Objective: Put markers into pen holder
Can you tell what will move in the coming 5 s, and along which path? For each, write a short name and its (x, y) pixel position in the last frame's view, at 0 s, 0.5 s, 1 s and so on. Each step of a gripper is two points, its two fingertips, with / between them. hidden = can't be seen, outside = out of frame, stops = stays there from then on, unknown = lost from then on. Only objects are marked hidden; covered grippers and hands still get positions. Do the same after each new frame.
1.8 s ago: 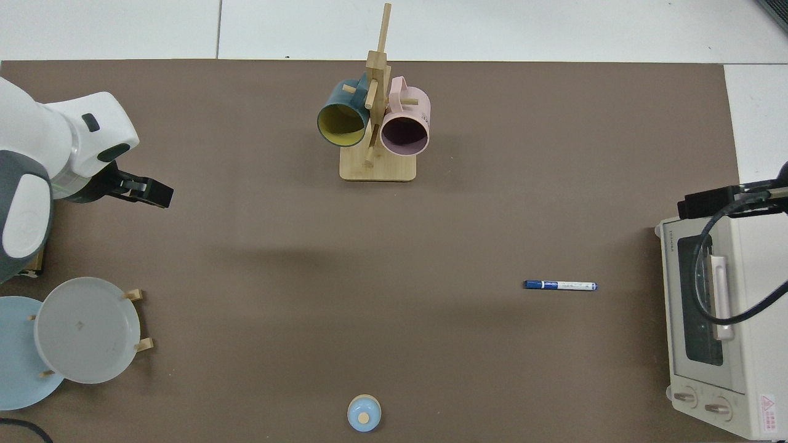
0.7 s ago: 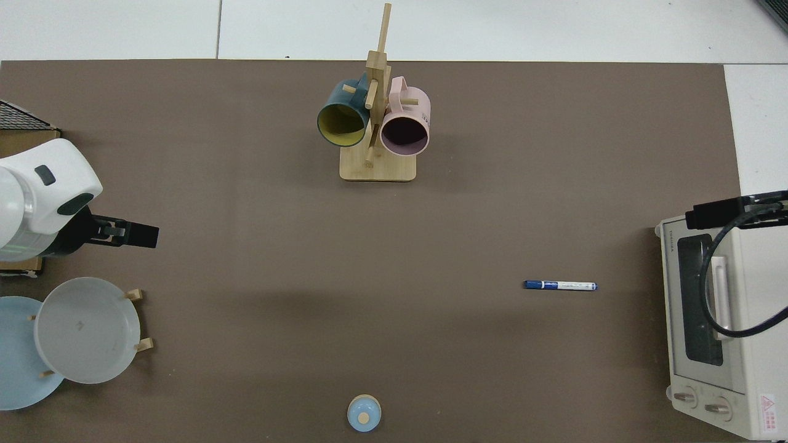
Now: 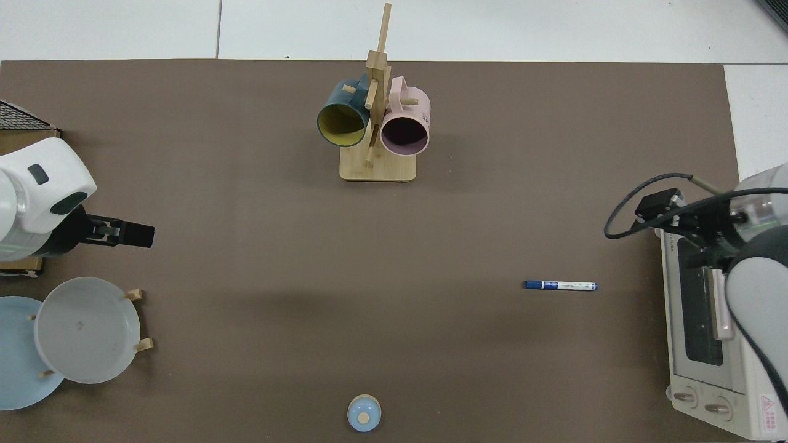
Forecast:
blue-capped white marker: (560, 285) (560, 285) (560, 285) (560, 285) (560, 285) (560, 285) (564, 290) (570, 286) (564, 265) (498, 246) (422, 234)
robot's left gripper: (146, 237)/(84, 231) (139, 233)/(76, 227) (139, 229)/(77, 223) (145, 233)/(83, 226) (146, 235)/(85, 229) (146, 235)/(85, 229) (145, 235)/(84, 230) (145, 236)/(85, 227) (140, 241)/(90, 212) (139, 238)/(116, 184) (198, 240)/(200, 180)
robot's right gripper: (687, 262)/(636, 227) (619, 293)/(601, 243) (605, 301)/(596, 254) (605, 309)/(596, 265) (592, 318)/(586, 274) (589, 314)/(584, 273) (586, 299)/(584, 287) (597, 288)/(595, 279) (599, 261)/(596, 250) (528, 252)/(526, 240) (456, 238)/(457, 226)

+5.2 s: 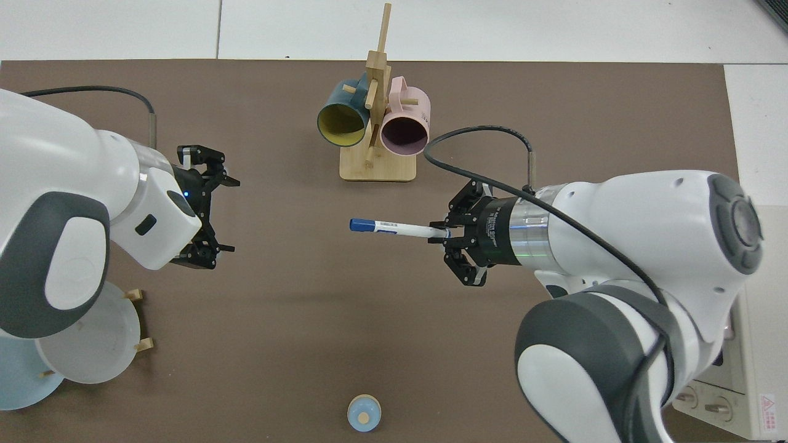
blue-capped white marker: (399, 229) (352, 228) (345, 227) (344, 225) (326, 222) (221, 215) (100, 206) hidden hidden hidden hidden
robot's left gripper: (228, 246)/(233, 186) (269, 242)/(276, 181) (310, 239)/(314, 195) (313, 225)/(314, 213) (301, 225)/(302, 213) (189, 217)/(189, 205) (39, 212)/(37, 199) outside outside outside outside
robot's right gripper: (435, 239)/(436, 227) (388, 238)/(389, 227) (380, 238)/(382, 227) (381, 235)/(383, 224) (386, 253)/(392, 212) (516, 262)/(498, 203) (651, 238)/(599, 204) (707, 218)/(641, 221) (728, 215)/(658, 221) (718, 217)/(654, 217) (722, 212)/(657, 212)

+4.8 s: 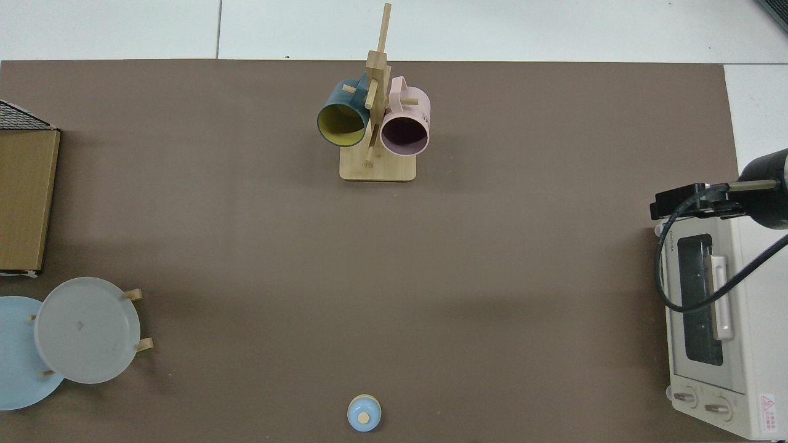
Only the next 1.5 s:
robot's left gripper: outside outside (50, 199)/(12, 153) (131, 201)/(71, 188)

